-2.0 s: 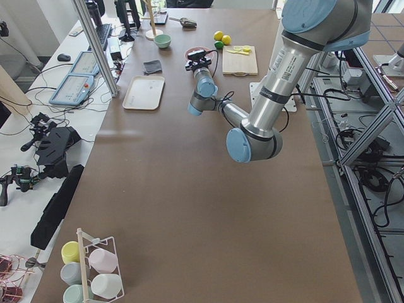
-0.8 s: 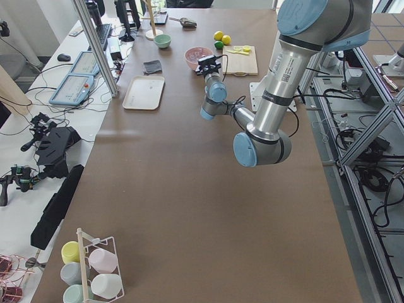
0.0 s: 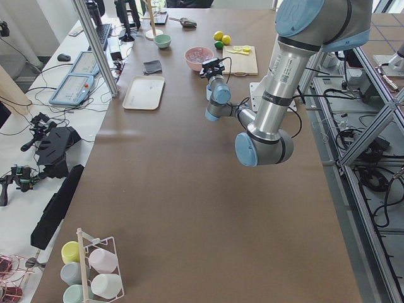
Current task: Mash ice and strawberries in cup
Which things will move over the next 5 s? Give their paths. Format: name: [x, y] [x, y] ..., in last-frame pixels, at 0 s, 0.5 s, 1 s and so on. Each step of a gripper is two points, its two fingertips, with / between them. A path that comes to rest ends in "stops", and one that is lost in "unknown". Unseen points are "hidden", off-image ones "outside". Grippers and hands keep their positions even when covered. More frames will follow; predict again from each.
robot's left gripper: [207, 64]/[211, 63] [207, 62]/[211, 61] [204, 59]/[208, 57] [201, 60]/[206, 58] [201, 62]/[205, 60] [200, 64]/[204, 62] [200, 67]/[204, 65] [200, 67]/[205, 65] [196, 62]/[200, 60] [185, 53]/[189, 51] [164, 55]/[168, 52]

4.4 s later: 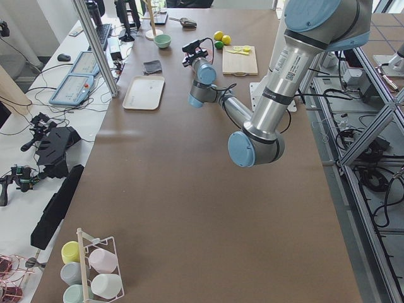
steel muddler with black tip: hidden hidden hidden hidden hidden [122, 133] [125, 145] [129, 163] [134, 174] [140, 183] [147, 192]
robot's left gripper: [189, 54]/[194, 52] [168, 54]/[173, 51] [153, 62]/[157, 58] [135, 76]/[138, 72] [116, 97]/[119, 91] [101, 121]/[103, 114] [104, 146]/[106, 140] [109, 162]/[111, 155] [110, 168]/[112, 161] [121, 184]/[123, 177] [131, 195]/[133, 189]
robot's right gripper: [178, 3]/outside [178, 4]/outside [178, 4]/outside [178, 4]/outside [178, 5]/outside [179, 6]/outside [180, 7]/[181, 1] [181, 7]/[181, 1] [181, 7]/[181, 1] [181, 10]/[181, 4] [181, 11]/[181, 5]

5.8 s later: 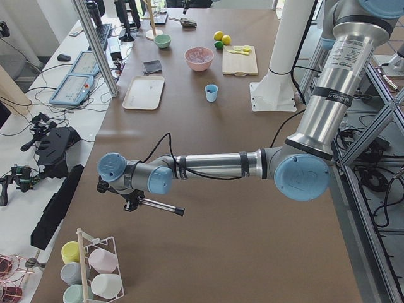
steel muddler with black tip: [158, 205] [164, 212] [169, 219] [173, 226] [177, 233] stops
robot's left gripper: [140, 204]/[143, 197] [145, 207]/[148, 201] [156, 222]/[158, 216] [161, 233]/[163, 227] [162, 233]/[164, 228] [161, 233]/[163, 228] [161, 232]/[163, 227] [158, 234]/[160, 228] [158, 234]/[160, 229] [157, 235]/[160, 227] [148, 236]/[154, 219]

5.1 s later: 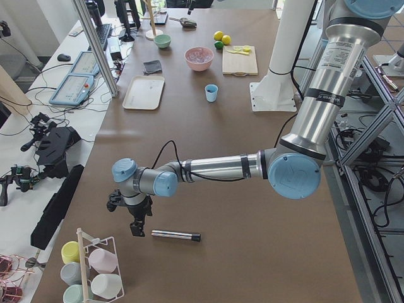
robot's left gripper: [145, 236]/[152, 217] [128, 221]/[136, 201] [113, 192]/[121, 173] [105, 173]/[113, 153] [102, 156]/[109, 137] [106, 157]/[113, 138] [107, 176]/[114, 158] [110, 196]/[118, 177] [115, 206]/[121, 186] [113, 202]/[119, 182] [113, 197]/[119, 177]
robot's right gripper: [186, 12]/[185, 6] [187, 13]/[186, 7] [188, 15]/[187, 9] [186, 12]/[186, 7] [183, 13]/[183, 7] [182, 10]/[182, 4] [181, 7]/[181, 0] [179, 4]/outside stops

